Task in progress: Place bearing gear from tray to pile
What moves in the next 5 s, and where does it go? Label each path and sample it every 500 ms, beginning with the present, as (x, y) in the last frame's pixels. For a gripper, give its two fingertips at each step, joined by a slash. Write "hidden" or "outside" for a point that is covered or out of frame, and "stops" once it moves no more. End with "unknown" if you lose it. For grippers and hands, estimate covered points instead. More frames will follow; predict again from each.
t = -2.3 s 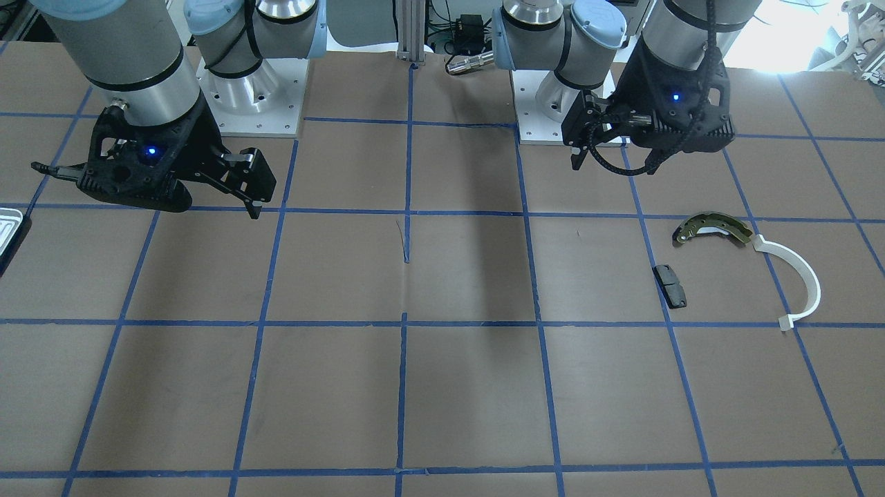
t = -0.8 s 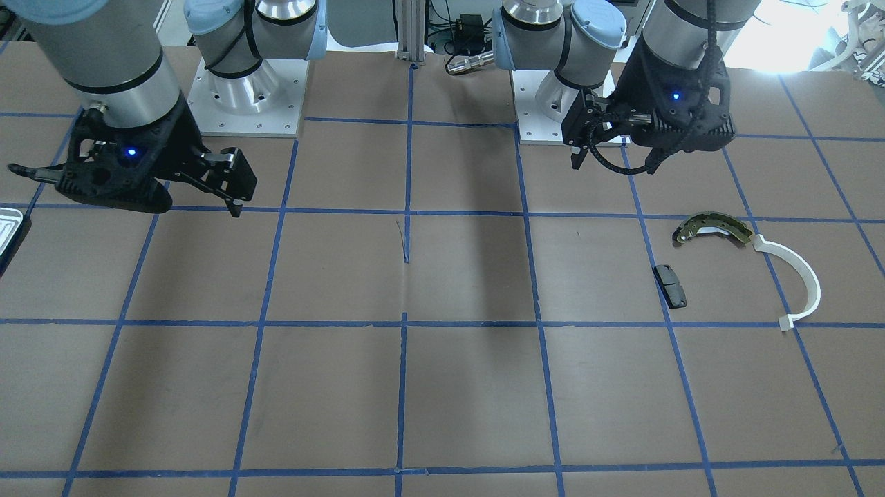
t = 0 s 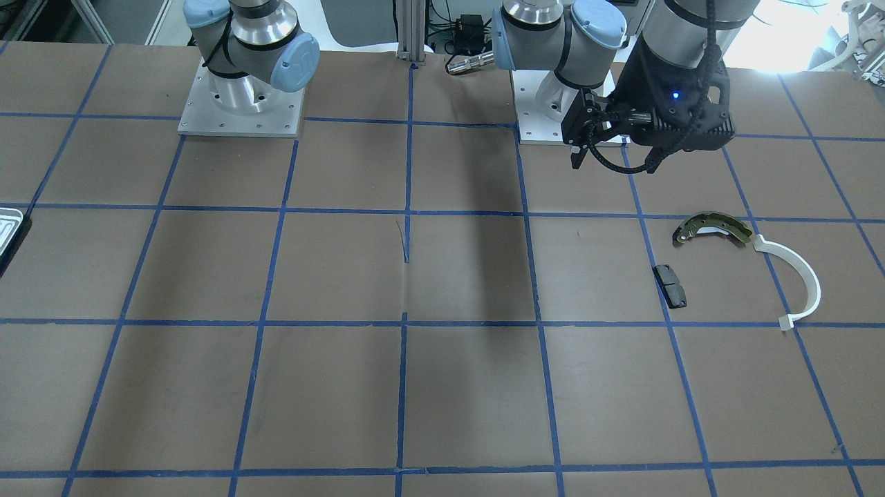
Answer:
robot's right gripper: outside outside outside outside outside outside outside outside outside (51, 254)/(35, 258) (206, 272)/(192, 271)

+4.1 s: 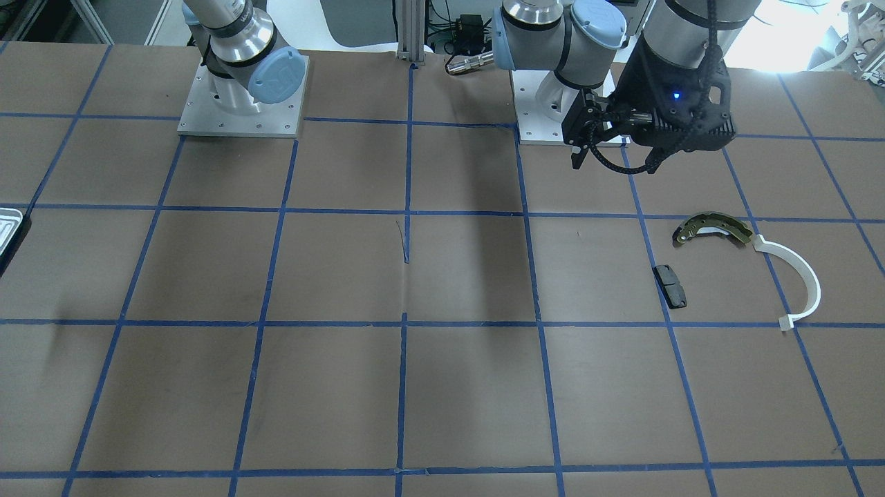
robot's left gripper: (644, 170)/(577, 165) (644, 170)/(577, 165) (643, 170)/(576, 165) (643, 168)/(576, 164) (643, 168)/(576, 164) (639, 171)/(572, 166) (569, 214)/(506, 206) (486, 268)/(429, 260) (444, 292)/(392, 292) (447, 311)/(397, 315) (440, 328)/(391, 331)
robot's right gripper: outside (88, 259)/(72, 262) (245, 278)/(230, 277) (386, 314)/(374, 312) (421, 321)/(399, 317) (347, 324)/(308, 318) (145, 293)/(98, 292) outside outside outside outside

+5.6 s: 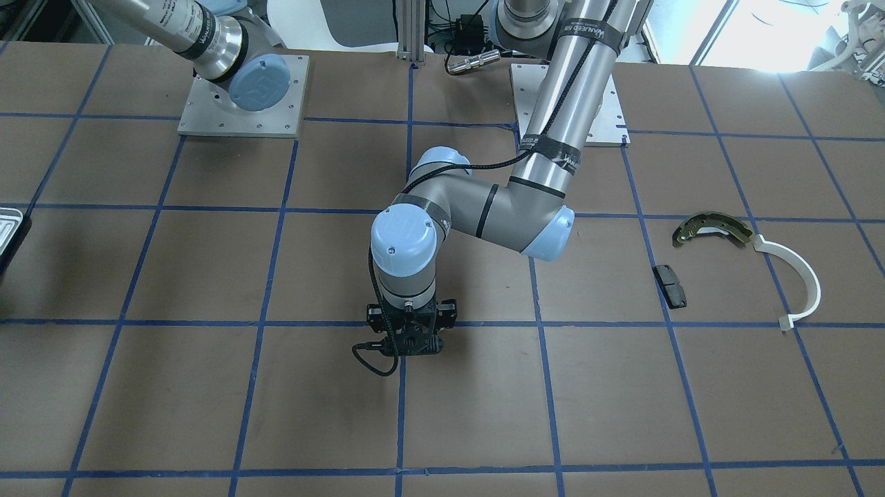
robot's left gripper: (433, 333)/(396, 335) (424, 331)/(406, 332) (427, 330)/(414, 330) (517, 330)/(503, 329) (616, 319)/(602, 318) (701, 307)/(687, 305) (740, 291)/(727, 289) (735, 289)/(712, 286) (709, 304)/(662, 298) (582, 312)/(531, 310) (484, 309)/(432, 306)
robot's right gripper: outside outside outside (110, 262)/(97, 258) (270, 269)/(258, 263) (394, 282)/(384, 276) (417, 303)/(404, 295) (347, 311)/(300, 290) (205, 212)/(139, 202) (189, 185)/(116, 177) (230, 195)/(156, 190)

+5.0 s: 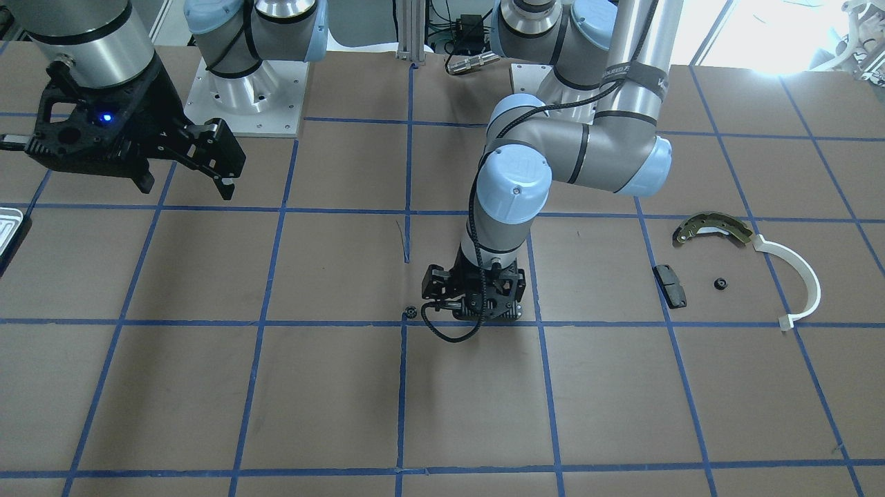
robot's left gripper: (490, 309)/(438, 307) (446, 298)/(396, 299) (434, 296)/(386, 299) (431, 308)/(383, 311) (433, 314)/(394, 317) (429, 310)/(392, 312) (417, 312)/(399, 313) (422, 314)/(410, 315) (521, 327)/(508, 328) (621, 317)/(609, 316) (680, 306)/(668, 304)

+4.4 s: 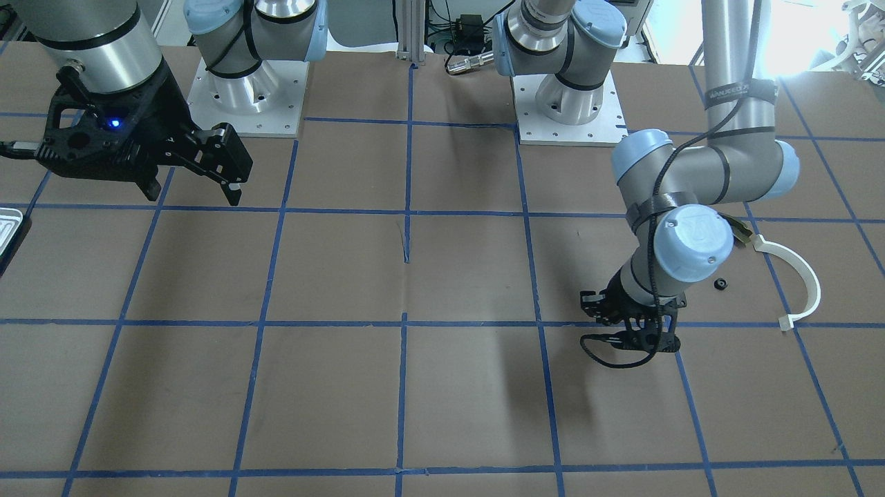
robot's left gripper: (607, 320)/(595, 319) (670, 308)/(657, 306) (721, 295)/(709, 293) (730, 290)/(719, 287) (727, 292)/(716, 289) (727, 294)/(709, 290) (748, 295)/(703, 287) (728, 296)/(675, 290) (678, 246)/(616, 245) (680, 189)/(610, 187) (666, 190)/(597, 189)

